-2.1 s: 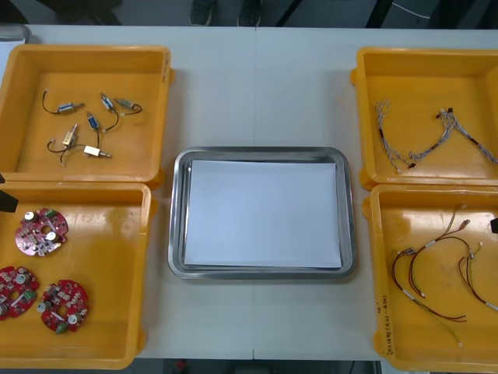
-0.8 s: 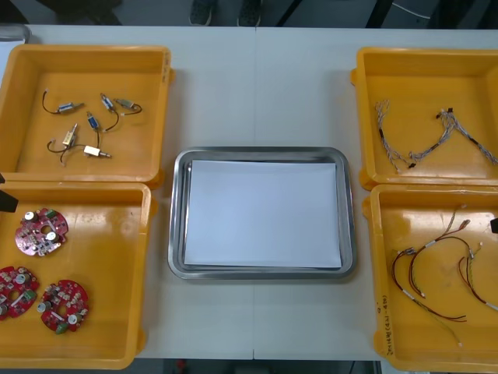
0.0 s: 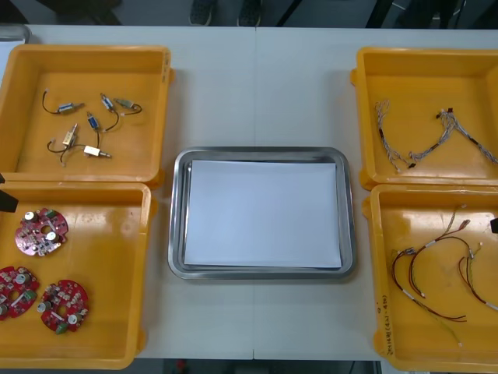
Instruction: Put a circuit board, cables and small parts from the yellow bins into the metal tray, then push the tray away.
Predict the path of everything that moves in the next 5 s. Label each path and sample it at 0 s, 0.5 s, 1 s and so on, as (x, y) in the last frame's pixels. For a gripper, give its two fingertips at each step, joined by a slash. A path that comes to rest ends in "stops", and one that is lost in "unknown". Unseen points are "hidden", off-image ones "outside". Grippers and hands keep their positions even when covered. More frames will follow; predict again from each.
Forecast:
robot's left gripper: (13, 208)/outside (13, 208)/outside (13, 208)/outside (13, 208)/outside (13, 210)/outside (9, 214)/outside (14, 216)/outside (21, 231)/outside (24, 250)/outside (29, 265)/(0, 265) (33, 269)/(5, 270)
robot's right gripper: (492, 228)/outside (492, 228)/outside (492, 228)/outside (492, 228)/outside (492, 228)/outside (493, 227)/outside outside outside outside outside outside

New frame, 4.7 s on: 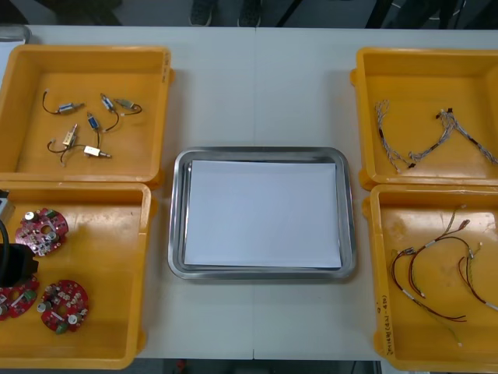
round red circuit board: (13, 292) (13, 292) (13, 292) (13, 292) (14, 291) (15, 290) (8, 290) (0, 275) (1, 239) (37, 195) (101, 196)
red, black and yellow cable: (482, 285) (482, 285) (482, 285) (482, 285) (482, 285) (482, 285) (482, 285) (482, 285) (483, 283) (480, 280) (489, 261)
robot's left gripper: (33, 267)/(5, 267) (36, 270)/(8, 270) (42, 275)/(15, 275) (44, 275)/(17, 275) (50, 277)/(24, 276) (40, 276)/(32, 276) (35, 275)/(27, 274) (8, 260)/outside (15, 225)/(5, 224) (68, 191)/(60, 187) (131, 191)/(124, 186)
robot's right gripper: outside outside (496, 310)/outside (487, 310)/outside (488, 313)/outside (487, 313)/outside (485, 310)/outside (485, 310)/outside (494, 305)/(494, 305) (488, 303)/(488, 303) outside

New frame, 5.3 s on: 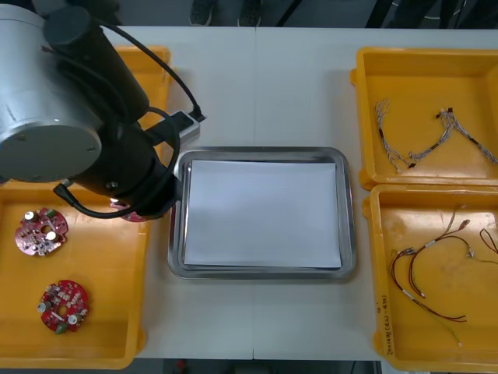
round red circuit board: (138, 197) (178, 211) (211, 224) (215, 231) stops
red, black and yellow cable: (494, 250) (488, 218) (482, 192) (472, 191) (467, 190) (457, 190) (429, 180) (387, 180) (334, 187) (314, 206) (309, 215)
robot's left gripper: (166, 200)/(160, 194) (225, 212)/(219, 207) (238, 229)/(232, 224) (238, 235)/(232, 230) (244, 242)/(225, 226) (246, 236)/(225, 221) (218, 200)/(193, 188) (162, 161)/(134, 154) (103, 133)/(75, 128) (82, 110)/(56, 108) (65, 116)/(42, 110)
robot's right gripper: outside outside outside (485, 208)/(485, 208) (477, 207)/(478, 206) (470, 205)/(471, 204) (443, 192)/(444, 191) (390, 186)/(390, 185) (337, 191)/(337, 190) (318, 212)/(318, 211) (310, 216)/(310, 216)

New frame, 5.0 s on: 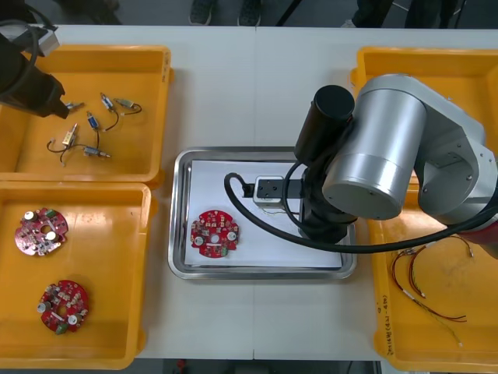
red, black and yellow cable: (309, 215) (300, 225) (297, 235) (295, 239) stops
blue solenoid with black lead: (64, 107) (64, 107) (64, 107) (64, 107) (64, 107) (63, 106) (57, 102) (51, 99) (63, 101) (86, 106) (109, 111)
robot's left gripper: (65, 116)/(42, 110) (58, 108)/(35, 102) (72, 107)/(51, 99) (78, 114)/(57, 106) (82, 115)/(64, 103) (87, 115)/(68, 106) (80, 112)/(74, 109) (72, 115)/(66, 111) (68, 95)/(61, 91) (87, 97)/(80, 93) (121, 108)/(112, 106)
robot's right gripper: (310, 216)/(310, 216) (298, 227)/(298, 226) (301, 242)/(301, 242) (296, 256)/(298, 231) (299, 246)/(302, 222) (303, 246)/(306, 221) (308, 243)/(310, 217) (303, 207)/(310, 180) (353, 168)/(369, 141) (405, 139)/(427, 120) (452, 125)/(479, 113)

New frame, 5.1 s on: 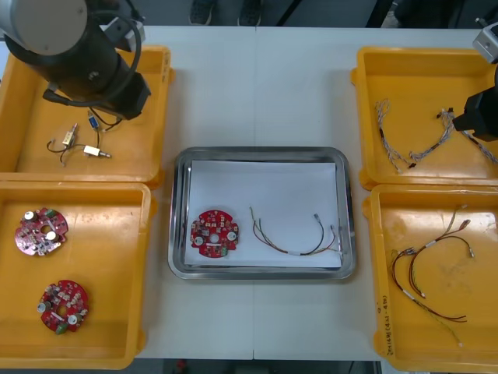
blue solenoid with black lead: (114, 112) (166, 144) (195, 166) (202, 177) (205, 186) stops
robot's left gripper: (134, 113)/(125, 110) (181, 148)/(173, 145) (204, 167)/(196, 165) (210, 178)/(202, 176) (213, 184)/(204, 181) (221, 187)/(199, 178) (223, 177)/(199, 170) (190, 150)/(164, 147) (133, 126)/(108, 120) (94, 120)/(69, 116) (83, 119)/(60, 114)
robot's right gripper: (457, 126)/(484, 114) (457, 132)/(483, 123) (475, 121)/outside (482, 127)/outside (486, 124)/outside (481, 124)/outside (474, 133)/(492, 123) (473, 139)/(491, 129) (473, 144)/(492, 133) (473, 147)/(492, 137) (460, 149)/(478, 139)

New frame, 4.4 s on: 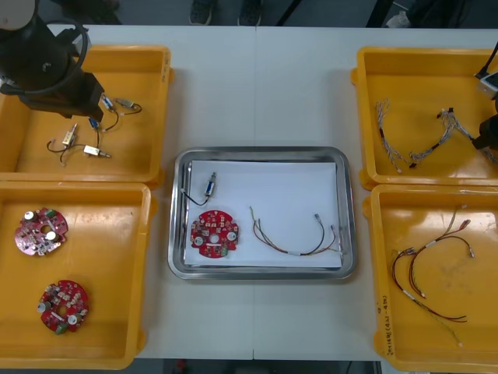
silver solenoid with black lead: (67, 140) (67, 140) (67, 140) (67, 140) (67, 140) (67, 140) (67, 140) (66, 139) (68, 135) (73, 123) (80, 114)
grey-white wire harness: (469, 136) (469, 136) (469, 136) (469, 136) (469, 136) (469, 136) (469, 136) (465, 136) (465, 125) (477, 106) (485, 87)
robot's left gripper: (99, 120)/(73, 117) (84, 119)/(61, 113) (78, 124)/(55, 119) (75, 131)/(53, 125) (79, 138)/(58, 132) (82, 139)/(62, 132) (84, 140)/(63, 133) (78, 141)/(70, 138) (80, 138)/(74, 136) (83, 126)/(77, 123) (89, 118)/(82, 115)
robot's right gripper: (474, 147)/(493, 137) (462, 149)/(480, 139) (461, 150)/(479, 140) (462, 148)/(480, 138) (462, 155)/(481, 144) (461, 156)/(479, 146) (468, 152)/(470, 151) (468, 151)/(468, 151) (468, 137)/(468, 137) (488, 119)/(489, 119) outside

